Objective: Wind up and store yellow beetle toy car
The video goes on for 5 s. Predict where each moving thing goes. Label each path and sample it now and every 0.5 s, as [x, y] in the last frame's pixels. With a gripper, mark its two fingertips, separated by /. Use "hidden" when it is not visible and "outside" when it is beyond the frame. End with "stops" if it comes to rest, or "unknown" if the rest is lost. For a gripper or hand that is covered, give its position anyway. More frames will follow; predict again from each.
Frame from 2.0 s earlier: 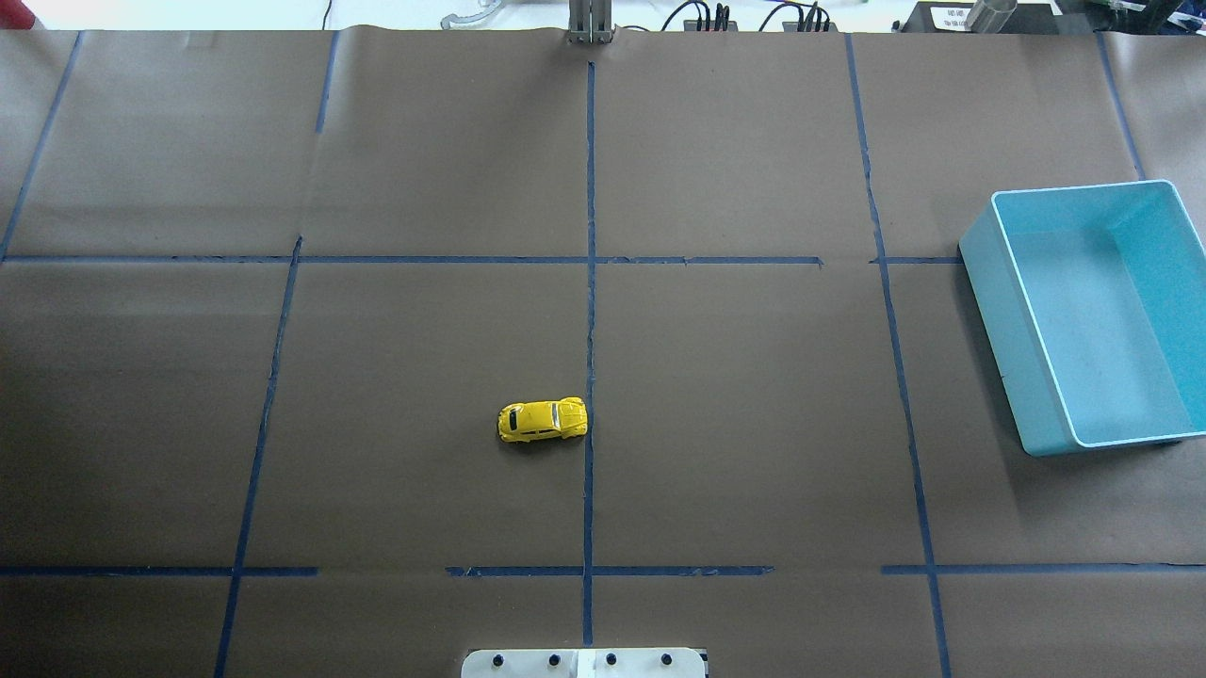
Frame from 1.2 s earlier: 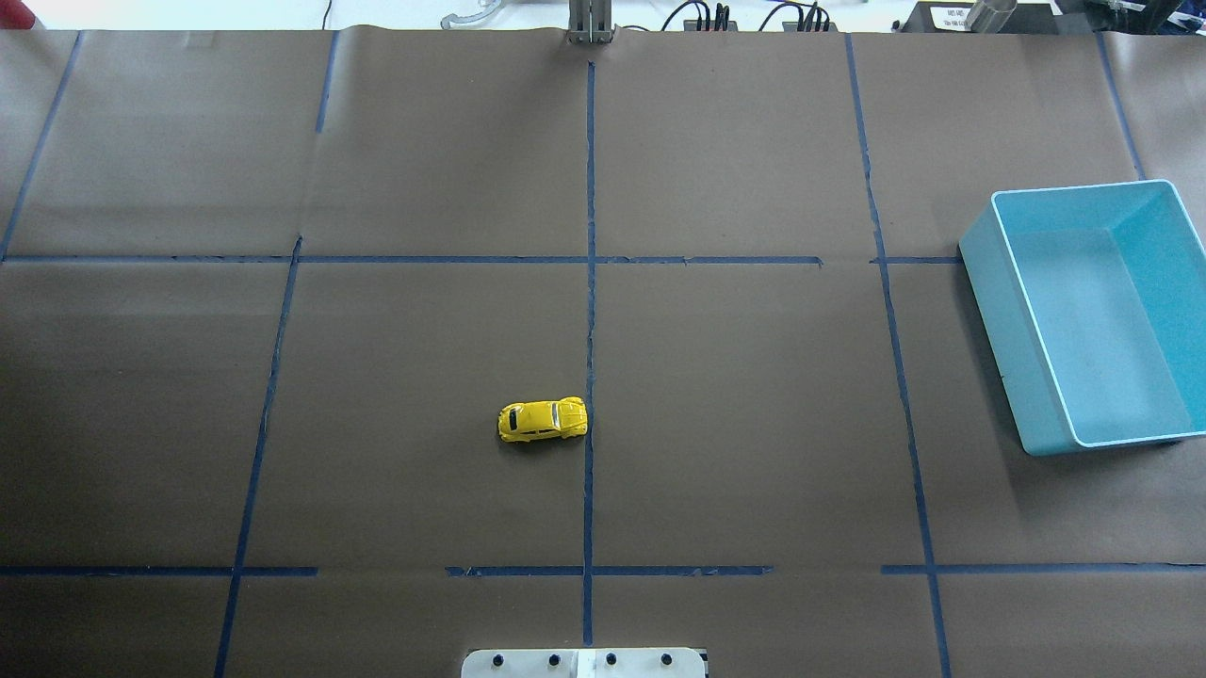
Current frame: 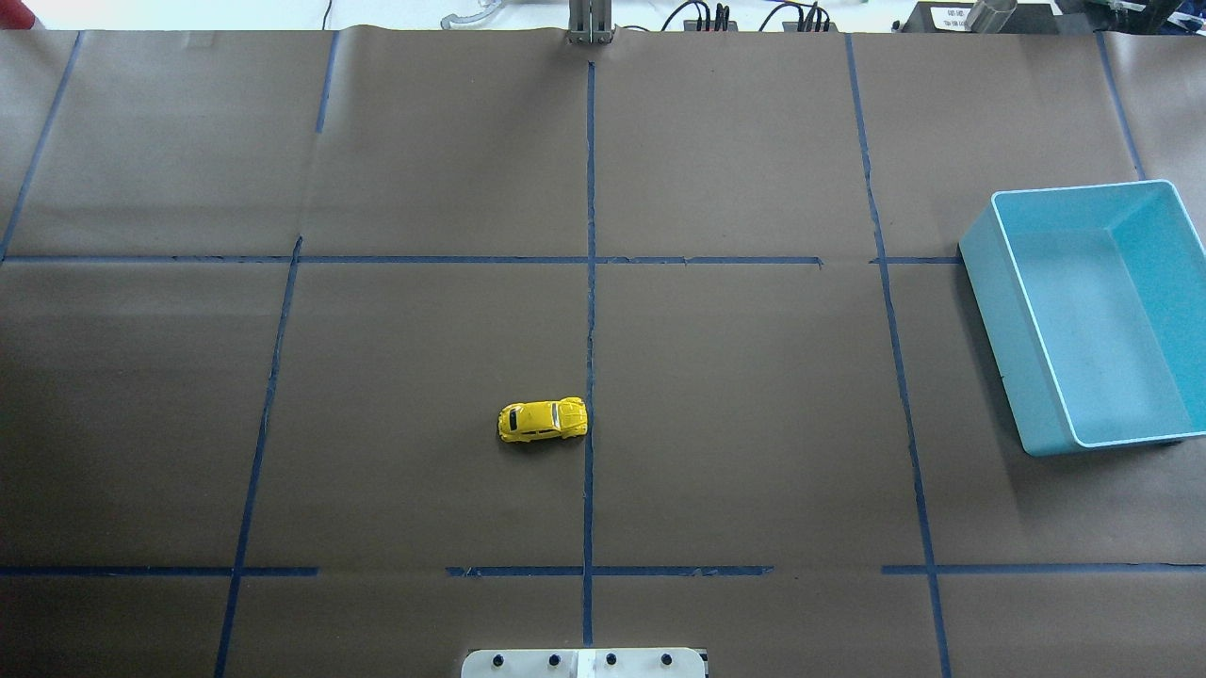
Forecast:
robot's left gripper: outside outside outside outside [169, 232]/[169, 311] [330, 275]/[310, 355] [455, 337]/[446, 414] [515, 365]/[515, 439] [536, 361]/[540, 430] [540, 366]/[547, 434] [549, 384]/[556, 452]

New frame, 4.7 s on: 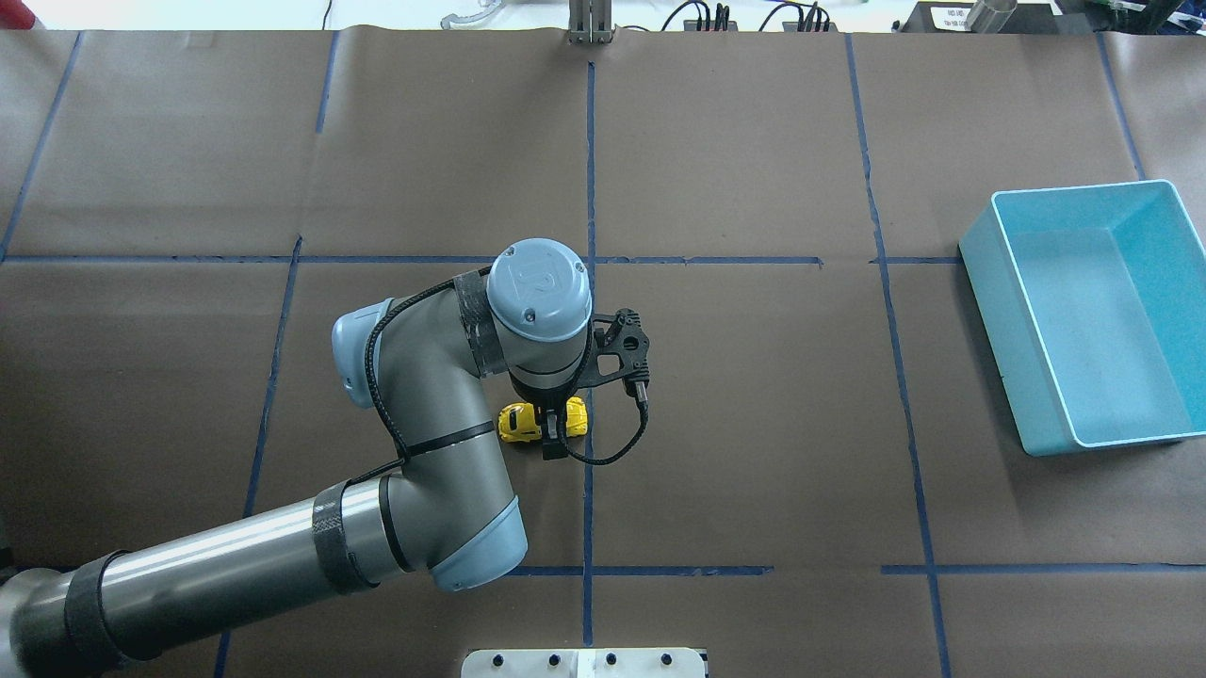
yellow beetle toy car: [543, 420] [543, 420] [543, 420] [543, 420] [543, 417] [543, 402] [549, 381] [558, 375] [562, 376] [554, 372] [515, 362]
robot's left gripper: [544, 373]/[551, 441] [551, 387]/[558, 455] [557, 385]/[563, 453] [559, 391]/[565, 455] [561, 400]/[565, 446] [563, 385]/[565, 422] [573, 358]/[573, 396] [581, 354]/[580, 391] [585, 359]/[583, 396] [581, 357]/[579, 393] [544, 346]/[541, 382]

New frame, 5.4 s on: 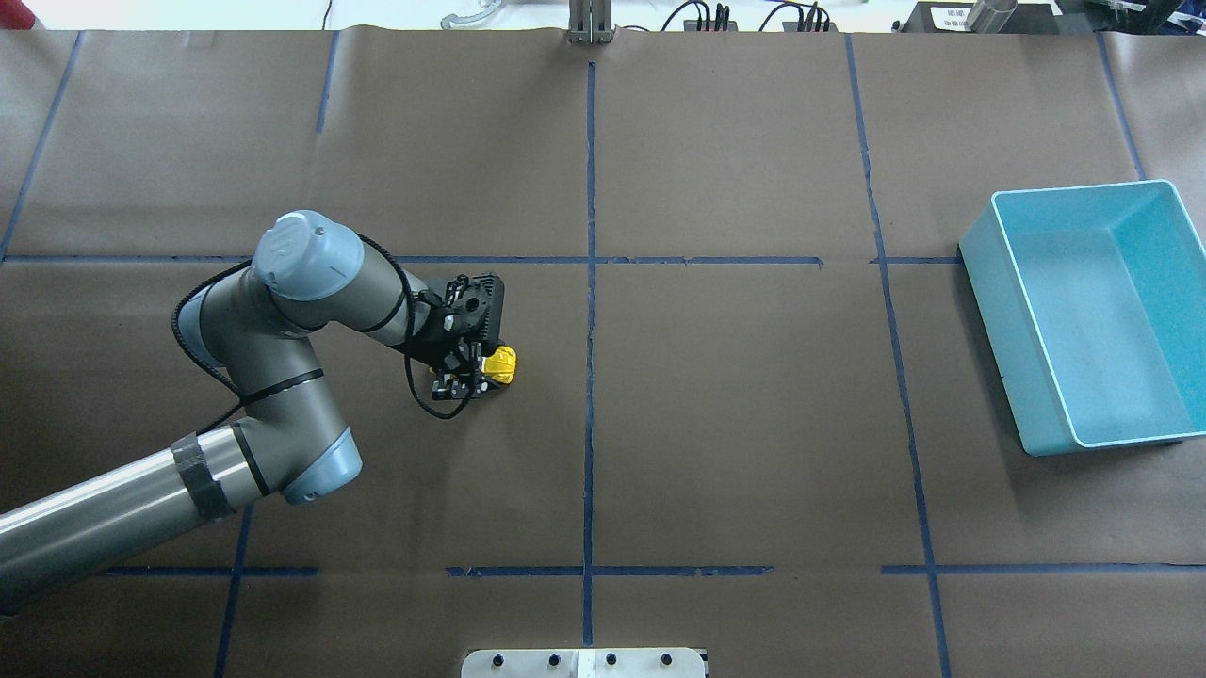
yellow beetle toy car: [473, 362] [375, 354] [386, 352] [591, 362] [798, 372] [944, 379] [957, 379] stops
robot's left gripper: [499, 351]/[495, 386] [406, 345]/[400, 380] [346, 296]/[337, 358] [324, 280]/[315, 343] [293, 257]/[288, 318] [212, 211]/[218, 264] [87, 201]/[118, 244] outside outside outside outside

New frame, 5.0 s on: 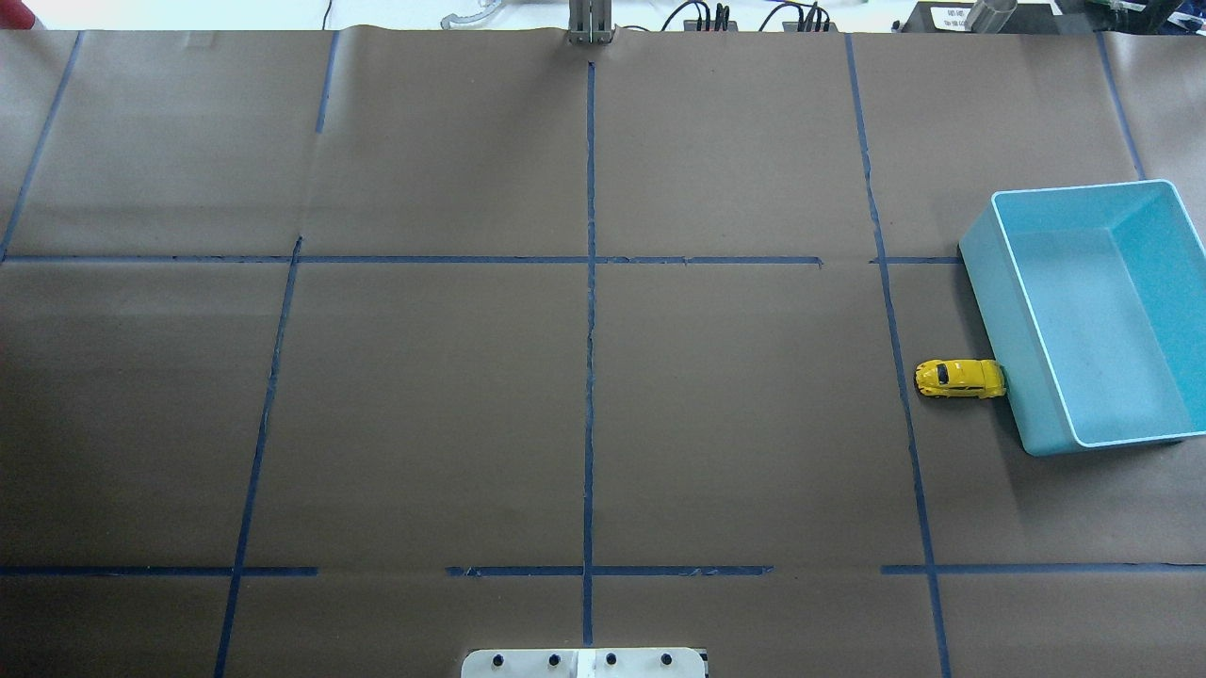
robot's right gripper: outside outside outside outside outside outside outside [1172, 288]/outside [1046, 341]/[1073, 283] [989, 382]/[992, 315] [963, 386]/[952, 322]

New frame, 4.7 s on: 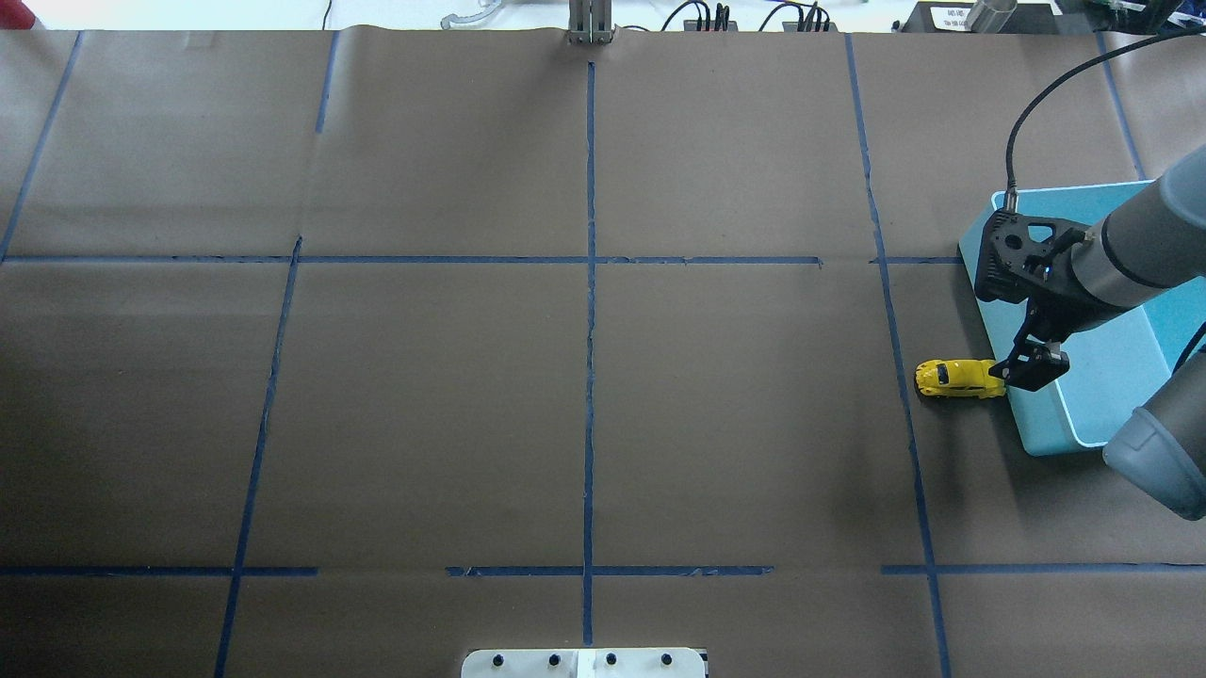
yellow beetle toy car: [961, 379] [961, 379] [961, 379] [961, 379] [961, 376] [963, 367] [983, 354] [1044, 331] [1085, 316] stops
robot's right gripper: [982, 384]/[977, 318] [955, 391]/[943, 327] [949, 399]/[934, 333] [960, 415]/[944, 350] [955, 417]/[942, 362] [954, 394]/[946, 362] [970, 385]/[963, 348] [1058, 348]/[1049, 311] [1087, 333]/[1078, 300] [1084, 338]/[1076, 307] [1080, 344]/[1071, 314]

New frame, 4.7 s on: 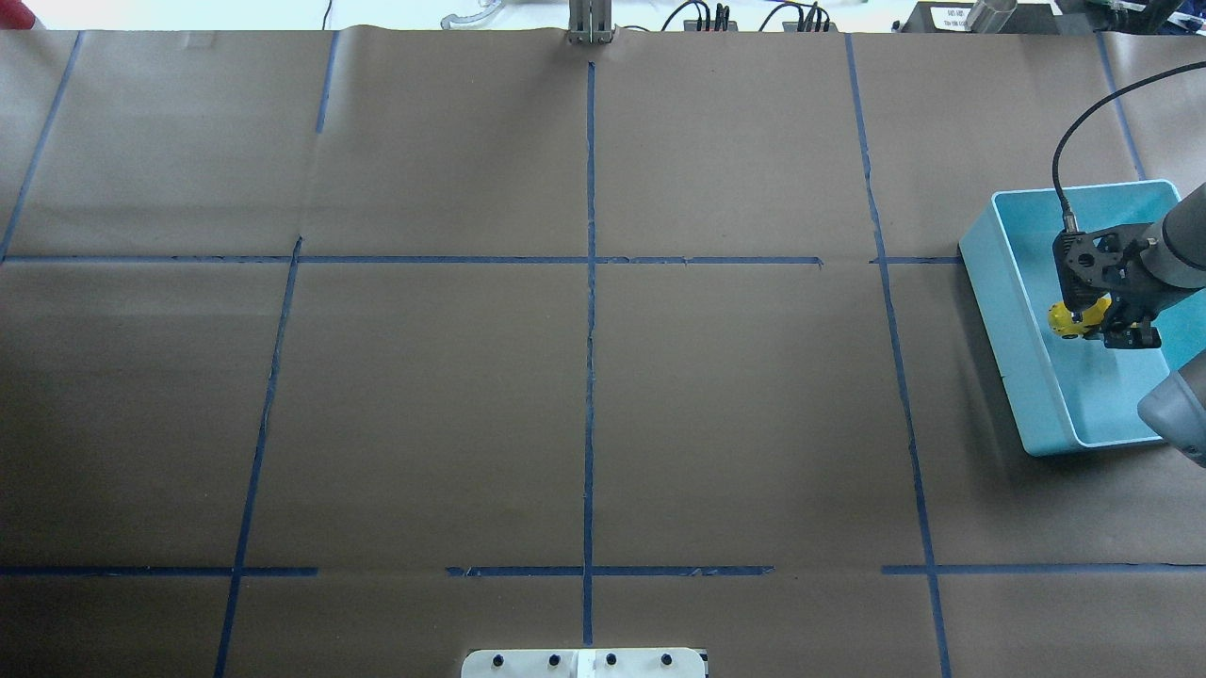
robot's right gripper: [1082, 341]/[1074, 310] [1078, 344]/[1069, 314] [1076, 355]/[1061, 303] [1116, 348]/[1100, 280] outside outside outside outside outside outside outside

